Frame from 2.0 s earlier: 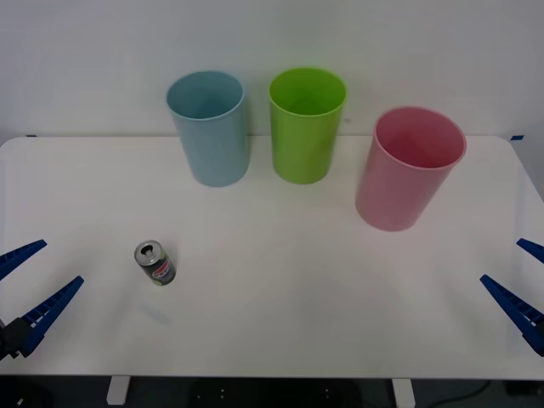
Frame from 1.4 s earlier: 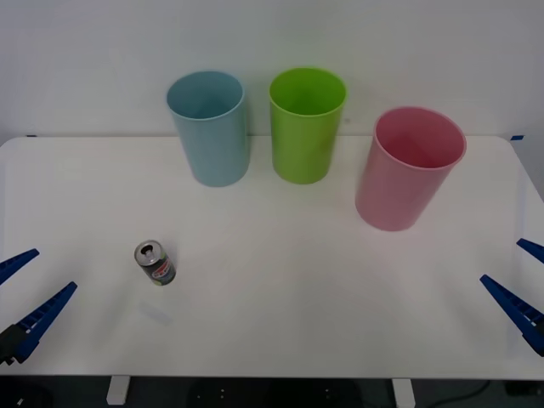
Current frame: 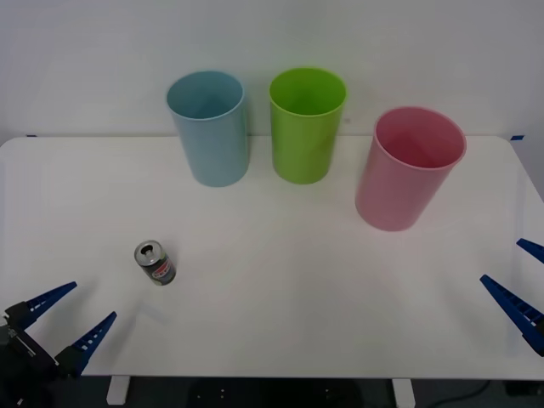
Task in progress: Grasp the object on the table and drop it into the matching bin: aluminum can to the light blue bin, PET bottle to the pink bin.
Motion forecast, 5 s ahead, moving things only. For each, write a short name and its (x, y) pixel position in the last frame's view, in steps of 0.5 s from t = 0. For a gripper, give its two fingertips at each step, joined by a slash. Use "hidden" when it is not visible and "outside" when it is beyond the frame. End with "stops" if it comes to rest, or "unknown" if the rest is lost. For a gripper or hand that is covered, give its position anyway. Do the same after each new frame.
black Pepsi can: (156, 263) (156, 263) (156, 263) (156, 263) (156, 263) (155, 262) (152, 258) (149, 252) (135, 216) (121, 180) (118, 141)
robot's left gripper: (109, 313)/(72, 286) (136, 300)/(98, 275) (154, 287)/(118, 264) (168, 274)/(132, 252) (179, 263)/(143, 242) (182, 259)/(147, 238) (168, 250)/(158, 245) (160, 245)/(158, 243) (148, 219)/(146, 218) (130, 177)/(127, 176) (125, 127)/(122, 126)

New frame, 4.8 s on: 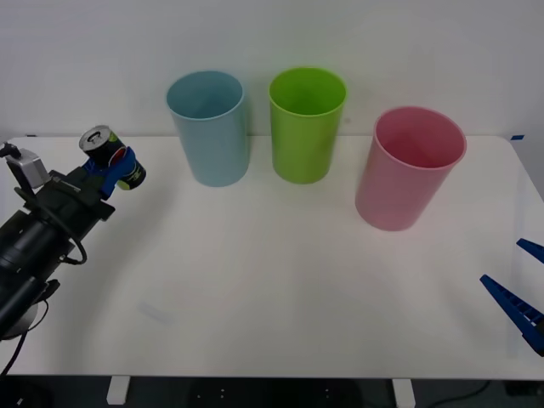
black Pepsi can: (113, 158) (125, 115) (138, 72) (163, 57) (175, 49) hidden hidden hidden hidden hidden hidden
robot's left gripper: (125, 147)/(122, 146) (128, 96)/(125, 96) (147, 61)/(144, 61) (173, 47)/(170, 47) (184, 40)/(181, 40) (193, 42)/(190, 42) (205, 43)/(181, 41) (217, 44)/(174, 41) (202, 57)/(160, 54) (164, 92)/(125, 82) (114, 137)/(77, 119)

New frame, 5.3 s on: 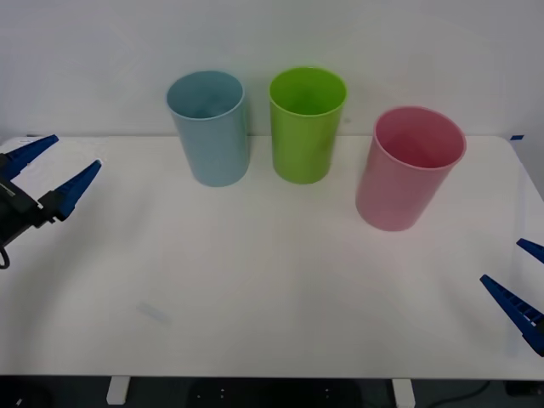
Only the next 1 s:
robot's left gripper: (92, 165)/(52, 141) (64, 209)/(21, 178) (43, 236)/outside

